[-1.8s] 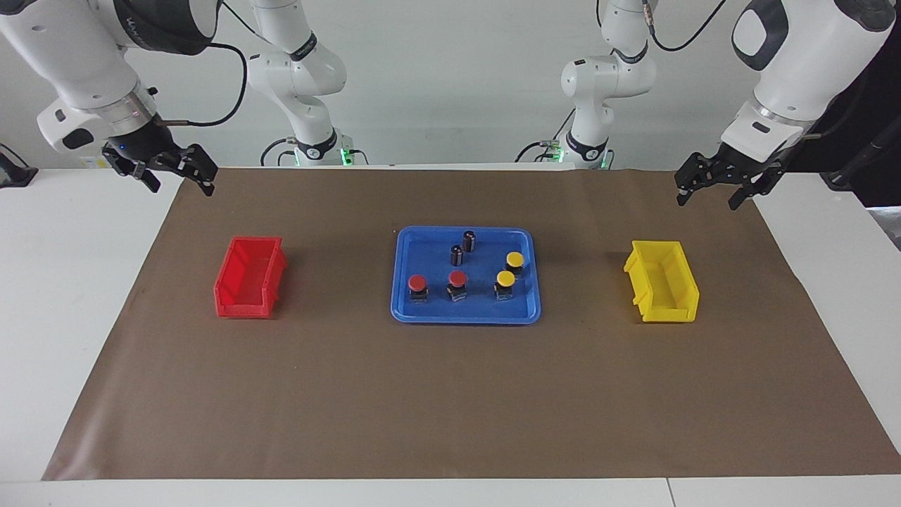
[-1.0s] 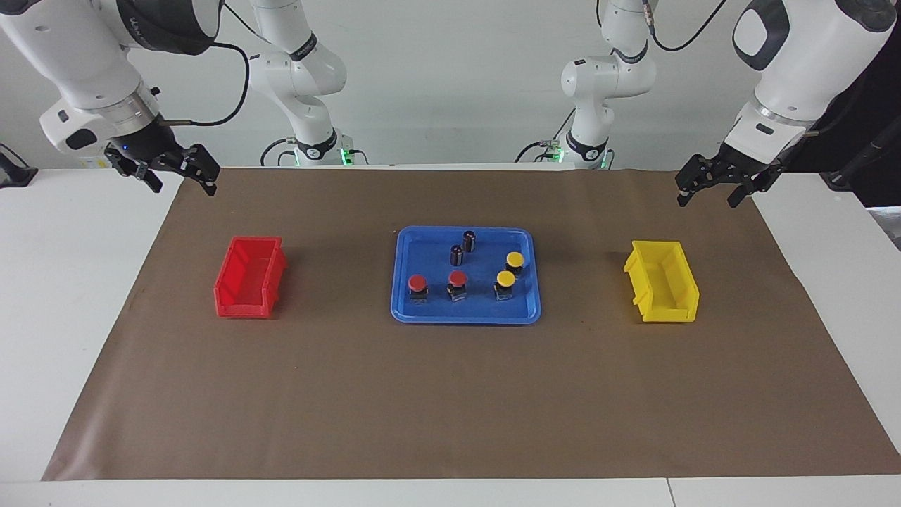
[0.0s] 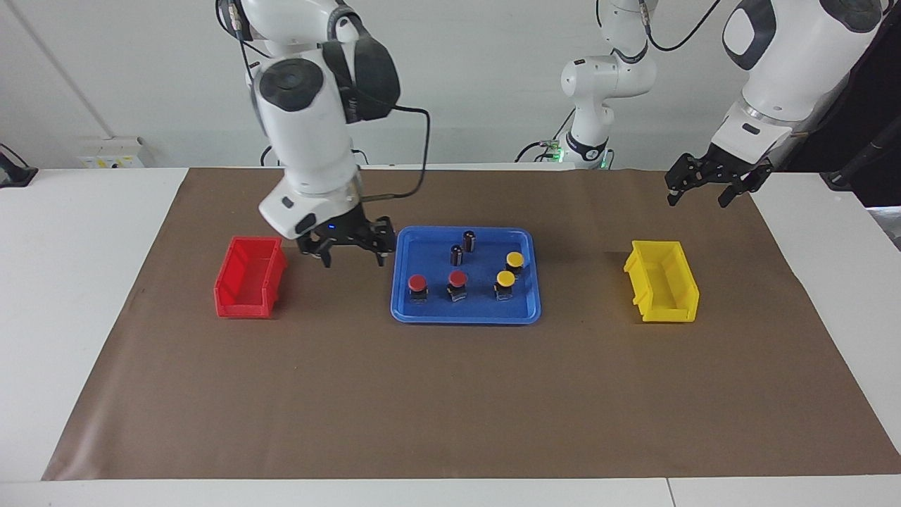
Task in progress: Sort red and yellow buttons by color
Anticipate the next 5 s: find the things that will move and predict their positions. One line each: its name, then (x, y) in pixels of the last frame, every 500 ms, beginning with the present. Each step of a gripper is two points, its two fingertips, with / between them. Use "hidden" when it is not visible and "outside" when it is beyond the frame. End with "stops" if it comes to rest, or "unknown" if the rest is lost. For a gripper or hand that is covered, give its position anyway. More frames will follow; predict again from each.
red button: (418, 287) (418, 287) (418, 287) (418, 287) (418, 287) (376, 270) (265, 245) (244, 249) (252, 255) stops
yellow button: (514, 265) (514, 265) (514, 265) (514, 265) (514, 265) (514, 265) (514, 265) (514, 265) (514, 265) (515, 264) (540, 252)
robot's left gripper: (675, 202)/(722, 204) (678, 203)/(725, 203) (683, 203)/(730, 203) (684, 203)/(730, 203) (684, 203)/(730, 203) (664, 219)/(708, 217) (550, 240)/(583, 236) (500, 253)/(530, 249) (500, 263)/(528, 260) (507, 264)/(523, 262) (519, 243)/(535, 240)
robot's right gripper: (332, 264)/(381, 263) (395, 292)/(435, 292) (399, 288)/(434, 288) (402, 291)/(434, 290) (410, 290)/(431, 289) (382, 276)/(400, 275) (245, 238)/(264, 233) (235, 250)/(253, 245) (247, 258)/(263, 254) (245, 258)/(263, 255) (225, 253)/(260, 245)

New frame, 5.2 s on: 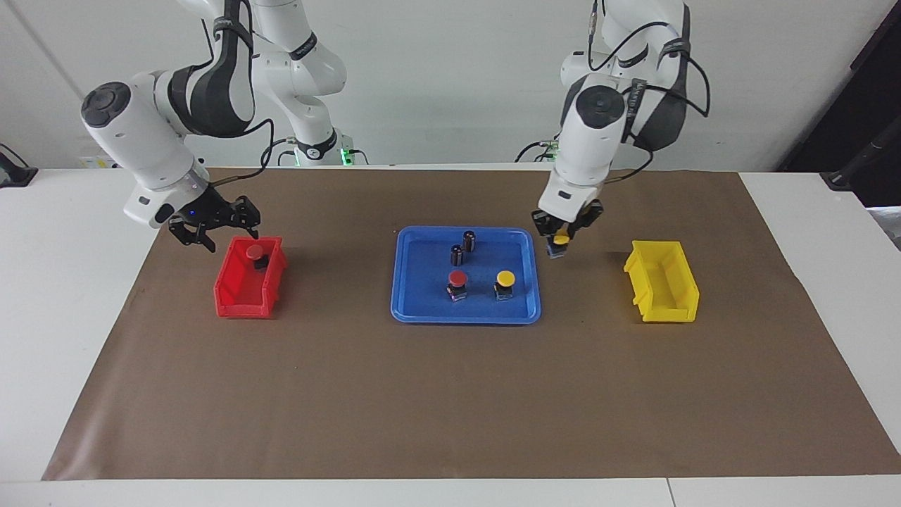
red button: (456, 286) (456, 286) (456, 286) (456, 286) (456, 286) (441, 280) (356, 264) (258, 262) (247, 269) (242, 274) (245, 278)
yellow button: (558, 244) (667, 261) (675, 266) (666, 270) stops
yellow button: (504, 284) (504, 284) (504, 284) (504, 284) (504, 284) (504, 284) (504, 284) (504, 284) (505, 284) (524, 279) (618, 286)
robot's left gripper: (571, 245)/(589, 242) (691, 258)/(709, 256) (671, 263)/(688, 261) (661, 266)/(677, 264) (653, 265)/(680, 262) (661, 263)/(693, 259) (571, 262)/(609, 256) (483, 274)/(518, 268) (492, 286)/(520, 279) (501, 284)/(515, 280) (622, 288)/(637, 285)
robot's right gripper: (216, 248)/(257, 237) (392, 253)/(434, 249) (449, 282)/(484, 280) (443, 286)/(476, 285) (446, 282)/(470, 281) (445, 279)/(463, 279) (332, 245)/(352, 243) (238, 264)/(257, 259) (230, 265)/(249, 259) (228, 272)/(247, 267) (236, 279)/(254, 274)

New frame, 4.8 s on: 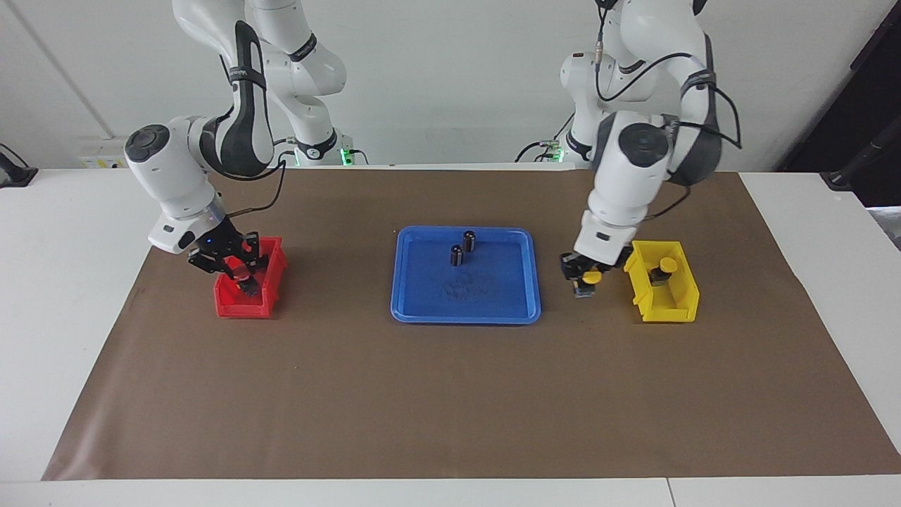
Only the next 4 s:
yellow button: (587, 283) (679, 292) (680, 293) (673, 293) stops
robot's left gripper: (573, 282)/(588, 278) (674, 289)/(690, 288) (674, 289)/(689, 288) (666, 290)/(680, 289) (659, 291)/(673, 290) (663, 291)/(680, 290) (661, 292)/(684, 290) (667, 286)/(696, 284) (698, 237)/(744, 235)
robot's right gripper: (233, 277)/(251, 272) (238, 279)/(256, 274) (218, 272)/(256, 260) (193, 227)/(240, 218) (153, 182)/(205, 179) stops

